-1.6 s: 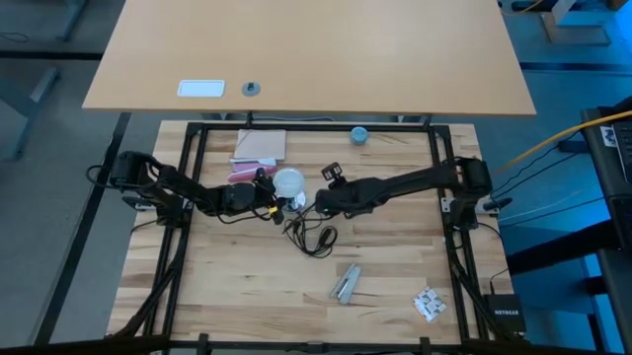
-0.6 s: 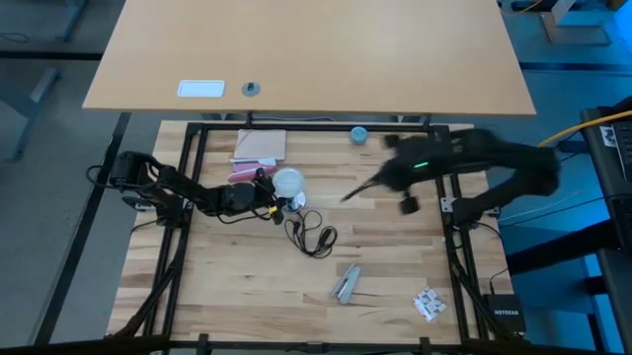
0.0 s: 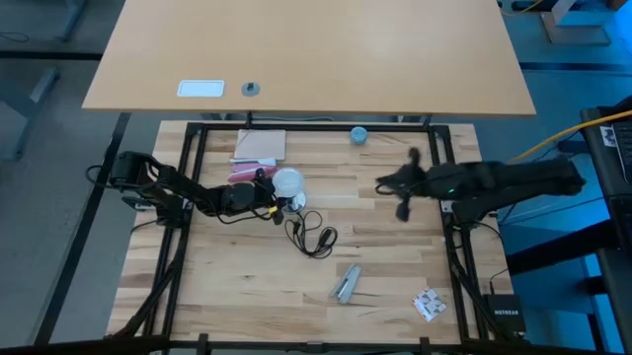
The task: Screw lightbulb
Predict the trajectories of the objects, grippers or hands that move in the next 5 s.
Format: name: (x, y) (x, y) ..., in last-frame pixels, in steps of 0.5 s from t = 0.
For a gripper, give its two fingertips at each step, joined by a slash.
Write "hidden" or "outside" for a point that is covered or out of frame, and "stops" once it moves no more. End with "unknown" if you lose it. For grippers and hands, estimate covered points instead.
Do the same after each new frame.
black coiled power cord: (311, 236) (311, 236) (311, 236) (311, 236) (311, 236) (311, 236) (315, 232) (324, 224) (328, 214) stops
robot's right gripper: (376, 182)/(377, 181) (332, 212)/(334, 202) (310, 220)/(315, 209) (298, 221)/(303, 211) (302, 225)/(307, 217) (297, 229)/(302, 221) (304, 229)/(310, 221) (312, 219)/(313, 218) (318, 208)/(318, 207) stops

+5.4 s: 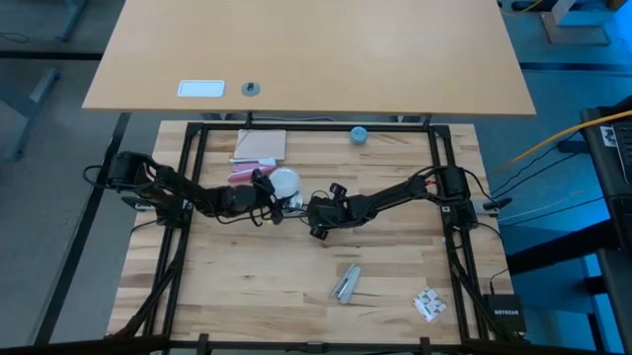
black coiled power cord: (329, 210) (329, 210) (329, 210) (329, 210) (329, 210) (328, 214) (328, 209) (328, 199) (329, 188) (327, 183) (325, 181)
robot's right gripper: (319, 212)/(320, 211) (319, 212)/(320, 211) (319, 212)/(320, 211) (319, 210)/(319, 209) (317, 211)/(318, 209) (312, 214)/(314, 206) (301, 212)/(302, 205) (299, 226)/(299, 219) (313, 218)/(315, 211) (313, 195)/(315, 189) (320, 197)/(321, 190)

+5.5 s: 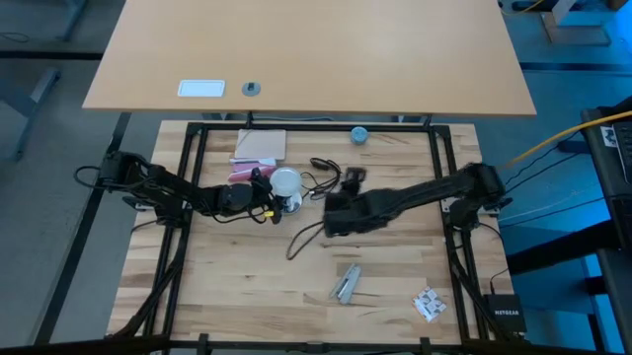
white light bulb: (284, 183) (284, 183) (284, 183) (286, 195) (286, 201) stops
chrome lamp socket base: (289, 201) (289, 201) (289, 201) (291, 214) (291, 221) (291, 220) stops
black coiled power cord: (322, 178) (322, 178) (322, 178) (321, 186) stops
robot's left gripper: (288, 186)/(293, 194) (288, 186)/(293, 194) (288, 187)/(293, 195) (290, 199)/(294, 208) (290, 204)/(293, 213) (290, 204)/(293, 213) (290, 204)/(293, 213) (289, 209)/(292, 219) (287, 210)/(290, 219) (287, 208)/(290, 218) (286, 203)/(292, 218)
robot's right gripper: (340, 191)/(341, 184) (397, 176)/(396, 168) (371, 194)/(372, 185) (342, 221)/(342, 213) (328, 216)/(331, 209) (304, 232)/(305, 225) (292, 234)/(293, 227) (298, 231)/(299, 224) stops

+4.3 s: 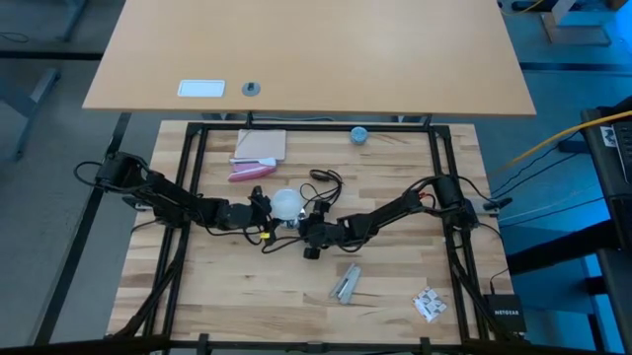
robot's right gripper: (300, 226)/(301, 220) (299, 228)/(301, 221) (299, 228)/(301, 221) (299, 228)/(301, 221) (299, 228)/(301, 221) (299, 227)/(301, 220) (299, 228)/(301, 221) (303, 223)/(306, 217) (307, 211)/(310, 205) (300, 221)/(302, 214) (296, 227)/(299, 220)

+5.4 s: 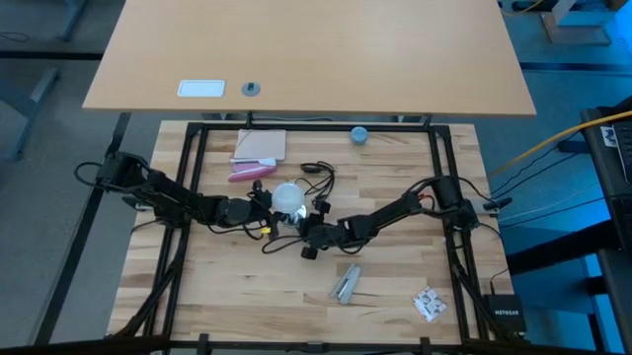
white light bulb: (287, 199) (289, 200) (290, 200) (290, 200) (292, 201) (295, 205) (297, 209) stops
chrome lamp socket base: (293, 213) (293, 214) (292, 215) (292, 215) (295, 220) (298, 226) stops
black coiled power cord: (316, 179) (307, 177) (297, 175) (293, 175) (293, 178) (292, 182) (289, 185) (277, 206) (261, 239) (254, 252) (255, 250)
robot's left gripper: (289, 200)/(293, 208) (289, 200)/(293, 209) (290, 202)/(293, 211) (290, 202)/(293, 211) (292, 204)/(295, 213) (296, 209)/(299, 218) stops
robot's right gripper: (297, 228)/(299, 221) (300, 219)/(302, 212) (304, 211)/(307, 205) (301, 213)/(304, 207) (299, 234)/(301, 226) (300, 238)/(301, 231) (302, 243)/(303, 236) (312, 234)/(313, 227) (313, 216)/(316, 210) (312, 219)/(314, 213) (309, 244)/(311, 237)

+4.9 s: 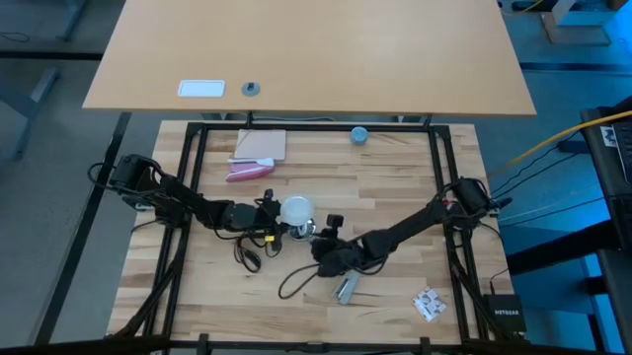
black coiled power cord: (255, 250) (255, 250) (258, 252) (279, 263) (307, 272) (308, 265) (310, 262) (312, 260) (315, 253) (318, 247) (322, 246)
robot's right gripper: (311, 241)/(312, 233) (306, 243)/(308, 236) (310, 228)/(312, 222) (311, 213)/(314, 207) (312, 213)/(314, 207) (304, 235)/(306, 228) (301, 235)/(303, 228) (309, 229)/(312, 222) (310, 219)/(312, 213) (311, 211)/(314, 205) (304, 224)/(307, 217)

